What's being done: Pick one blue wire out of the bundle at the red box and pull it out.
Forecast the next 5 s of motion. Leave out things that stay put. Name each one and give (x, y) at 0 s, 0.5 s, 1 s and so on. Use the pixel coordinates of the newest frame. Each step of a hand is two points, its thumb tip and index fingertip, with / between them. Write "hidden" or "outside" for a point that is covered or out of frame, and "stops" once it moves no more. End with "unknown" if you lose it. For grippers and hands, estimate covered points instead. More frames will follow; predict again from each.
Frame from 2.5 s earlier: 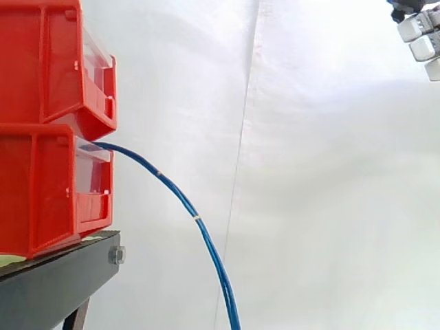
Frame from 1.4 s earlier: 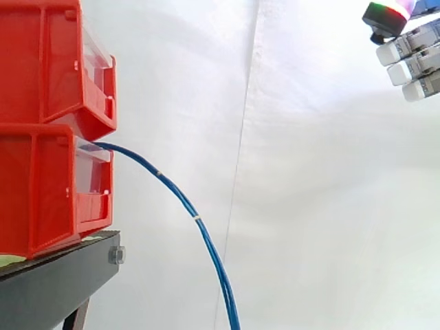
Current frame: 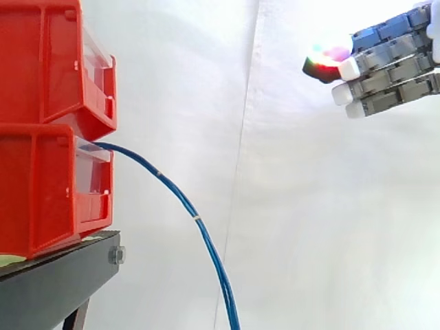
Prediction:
five-fingered robot hand: (382, 0)/(321, 52) (355, 0)/(290, 68) (343, 1)/(280, 80) (329, 12)/(266, 98) (310, 38)/(246, 121) (295, 65)/(233, 147) (258, 94)/(197, 177) (220, 122)/(161, 207) (198, 144)/(143, 226) (200, 157)/(152, 226) (201, 170)/(162, 227)

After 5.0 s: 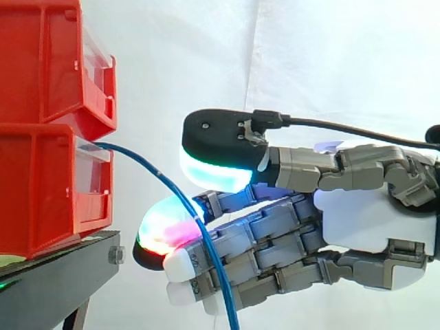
blue wire: (194, 212) (197, 212) (197, 212) (203, 209) (207, 196) (217, 153) (259, 165) (286, 144) (314, 137) (342, 131) (341, 115)
blue wire: (192, 213) (193, 213) (193, 213) (194, 212) (200, 199) (213, 154) (254, 161) (282, 142) (311, 137) (340, 132) (340, 116)
blue wire: (195, 213) (199, 212) (200, 212) (206, 210) (210, 197) (223, 155) (262, 168) (291, 147) (311, 149) (330, 151) (281, 175)
five-fingered robot hand: (201, 170)/(162, 227) (190, 165)/(150, 212) (186, 161)/(143, 206) (183, 166)/(141, 198) (185, 158)/(147, 182) (186, 98)/(148, 128) (236, 124)/(202, 155) (264, 110)/(233, 141) (277, 102)/(245, 124) (289, 94)/(257, 108) (294, 74)/(265, 101)

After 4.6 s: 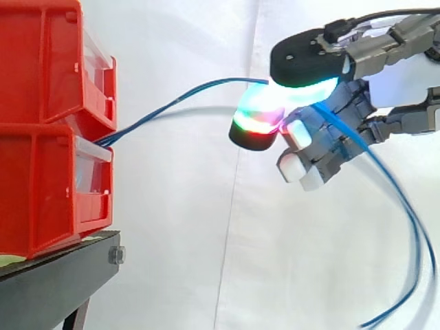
blue wire: (348, 130) (340, 111) (332, 93) (327, 89) (335, 108) (301, 77) (302, 76) (302, 79) (316, 85) (300, 76) (280, 69)
blue wire: (346, 131) (338, 112) (330, 94) (326, 91) (334, 109) (301, 78) (302, 77) (308, 82) (318, 86) (301, 77) (282, 70)
blue wire: (333, 151) (267, 181) (202, 210) (193, 214) (191, 214) stops
five-fingered robot hand: (291, 92)/(260, 105) (294, 70)/(266, 100) (297, 47)/(272, 95) (302, 54)/(276, 95) (305, 59)/(277, 102) (301, 57)/(280, 96) (304, 53)/(283, 96) (299, 58)/(286, 98) (305, 58)/(285, 98) (307, 42)/(283, 95) (304, 51)/(287, 93)

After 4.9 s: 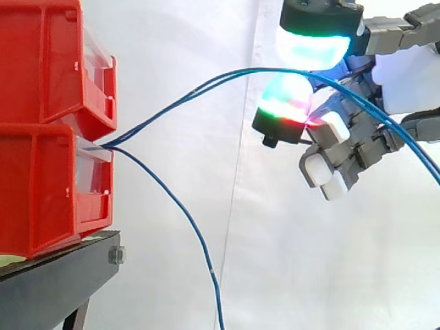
blue wire: (278, 69) (285, 69) (288, 70) (278, 68) (277, 66) (275, 65) (274, 65) (280, 65) (293, 68) (305, 71) (294, 69)
blue wire: (280, 70) (288, 70) (291, 70) (281, 68) (279, 67) (278, 66) (277, 65) (283, 66) (297, 69) (309, 73) (297, 70)
five-fingered robot hand: (302, 51)/(287, 93) (312, 52)/(288, 92) (301, 36)/(289, 92) (304, 52)/(291, 90) (308, 54)/(292, 89) (312, 56)/(293, 88) (307, 49)/(294, 87) (298, 41)/(294, 88) (303, 44)/(292, 88) (310, 33)/(286, 89) (311, 43)/(287, 90)

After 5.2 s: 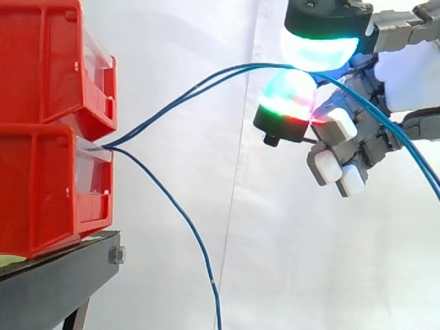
blue wire: (284, 67) (277, 65) (276, 64) (275, 64) (277, 65) (273, 67) (273, 66) (272, 70) (281, 71) (279, 74) (279, 75)
blue wire: (285, 67) (287, 66) (282, 65) (276, 64) (279, 65) (275, 67) (277, 66) (274, 71) (287, 72) (282, 75) (282, 76)
five-fingered robot hand: (309, 53)/(289, 90) (314, 34)/(289, 89) (315, 37)/(293, 88) (316, 39)/(296, 88) (304, 32)/(298, 89) (310, 48)/(299, 90) (315, 43)/(297, 90) (308, 53)/(302, 93) (312, 56)/(302, 95) (311, 58)/(304, 98) (319, 65)/(304, 101)

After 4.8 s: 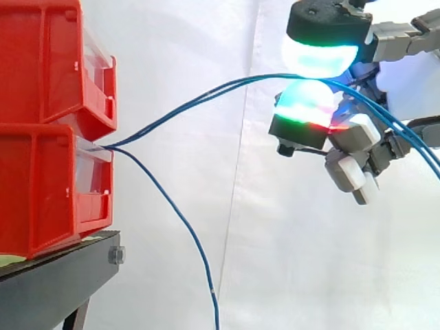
blue wire: (277, 76) (282, 74) (289, 93) (289, 93) (289, 96) (294, 101) (330, 118) (287, 93) (289, 94) (293, 94) (289, 92)
blue wire: (280, 76) (285, 75) (290, 94) (290, 94) (290, 97) (292, 99) (329, 118) (287, 92) (289, 96) (298, 141) (238, 185)
five-fingered robot hand: (310, 59)/(305, 100) (331, 74)/(303, 102) (316, 60)/(311, 120) (333, 91)/(313, 120) (316, 75)/(314, 124) (324, 88)/(314, 127) (352, 109)/(306, 129) (316, 69)/(307, 119) (324, 85)/(310, 120) (329, 79)/(304, 119) (328, 73)/(303, 117)

